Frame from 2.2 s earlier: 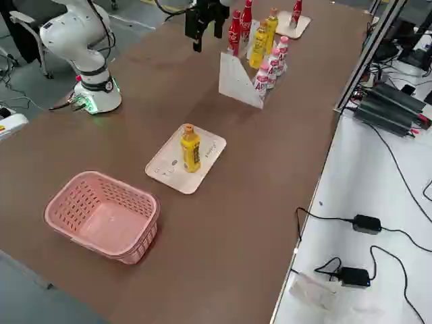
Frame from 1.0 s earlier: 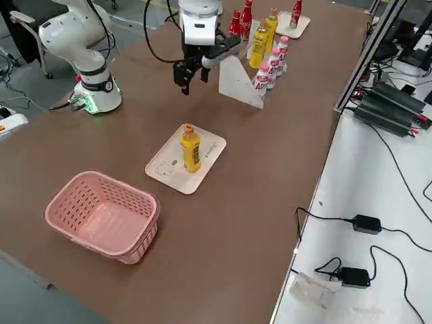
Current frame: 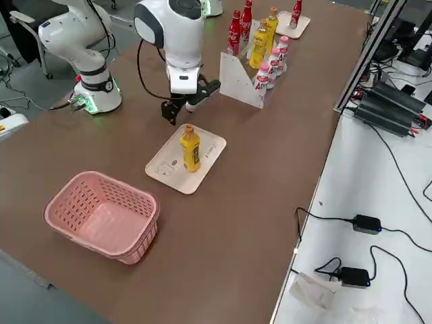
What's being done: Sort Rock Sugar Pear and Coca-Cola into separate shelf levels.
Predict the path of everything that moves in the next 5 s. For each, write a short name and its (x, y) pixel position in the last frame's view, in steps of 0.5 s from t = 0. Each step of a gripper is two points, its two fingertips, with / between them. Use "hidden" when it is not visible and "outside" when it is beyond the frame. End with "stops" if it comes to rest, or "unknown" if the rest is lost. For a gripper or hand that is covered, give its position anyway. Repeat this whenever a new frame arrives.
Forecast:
yellow pear drink bottle: (190, 149) (190, 149) (190, 149) (190, 149) (190, 149) (193, 145) (197, 139) (200, 133) (215, 100) (229, 67) (244, 34)
robot's left gripper: outside outside outside (310, 2)/outside (311, 1)/outside (307, 5)/outside (307, 6)/(309, 2) (307, 6)/(308, 4) outside outside outside
robot's right gripper: (174, 124)/(189, 112) (179, 128)/(194, 116) (180, 133)/(195, 121) (181, 135)/(195, 124) (183, 136)/(194, 127) (185, 135)/(192, 129) (186, 134)/(192, 129) (197, 116)/(202, 110) (217, 67)/(222, 62) (239, 25)/(243, 21) (243, 11)/(247, 6)

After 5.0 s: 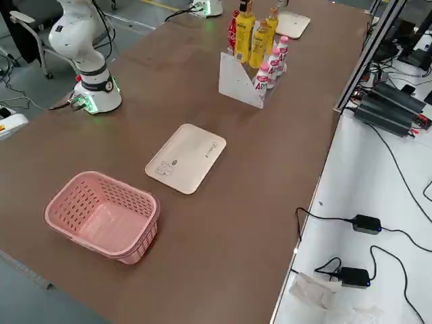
yellow pear drink bottle: (244, 34) (252, 32) (253, 35) (253, 40) (252, 45) (252, 51) (252, 56) stops
red Coca-Cola bottle: hidden (264, 1) (263, 2) (262, 3) (261, 5) (259, 7) (256, 9) stops
robot's left gripper: outside outside outside outside outside outside outside outside outside outside (261, 1)/outside
robot's right gripper: (243, 11)/(247, 6) (251, 8)/(255, 4) (253, 14)/(257, 9) (253, 18)/(257, 13) (254, 24)/(257, 20) (254, 36)/(258, 32) (252, 42)/(256, 38) (251, 42)/(259, 34) (252, 42)/(263, 30) (258, 52)/(271, 37) (248, 84)/(259, 66)

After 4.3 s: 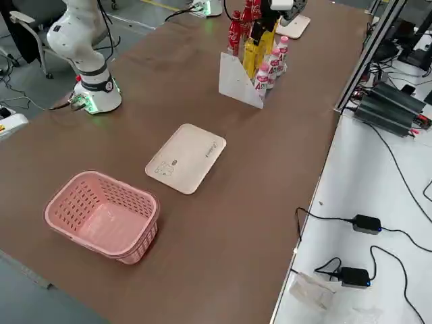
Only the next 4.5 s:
robot's left gripper: outside (261, 0)/outside (263, 1)/outside (263, 1)/outside outside outside outside outside outside outside
robot's right gripper: (257, 45)/(270, 32) (255, 72)/(266, 54) (240, 78)/(253, 61) (218, 40)/(238, 29) (218, 51)/(238, 40) stops

